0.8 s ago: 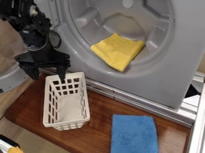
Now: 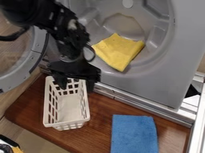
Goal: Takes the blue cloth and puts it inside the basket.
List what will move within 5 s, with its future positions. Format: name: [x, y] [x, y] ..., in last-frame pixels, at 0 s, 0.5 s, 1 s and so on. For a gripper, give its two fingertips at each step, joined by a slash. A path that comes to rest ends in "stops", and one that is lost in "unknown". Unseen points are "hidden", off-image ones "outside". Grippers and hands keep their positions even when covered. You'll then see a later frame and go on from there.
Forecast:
blue cloth: [135, 138] [135, 138] [135, 138] [135, 138] [135, 139] [130, 137] [130, 131] [109, 112] [88, 92] [74, 91] [69, 99]
black robot gripper: [63, 89]/[90, 92] [91, 111]/[117, 119] [107, 125]/[131, 135] [116, 131]/[137, 141] [125, 134]/[137, 140] [123, 132]/[130, 136] [125, 123]/[132, 128] [102, 104]/[110, 108] [79, 85]/[87, 87] [64, 84]/[73, 86] [61, 95]/[69, 96]

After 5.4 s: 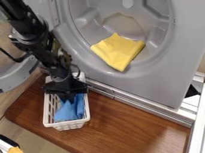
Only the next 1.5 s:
black robot gripper: [64, 103]/[72, 103] [63, 103]/[75, 103] [59, 93]/[78, 94] [55, 85]/[80, 86]

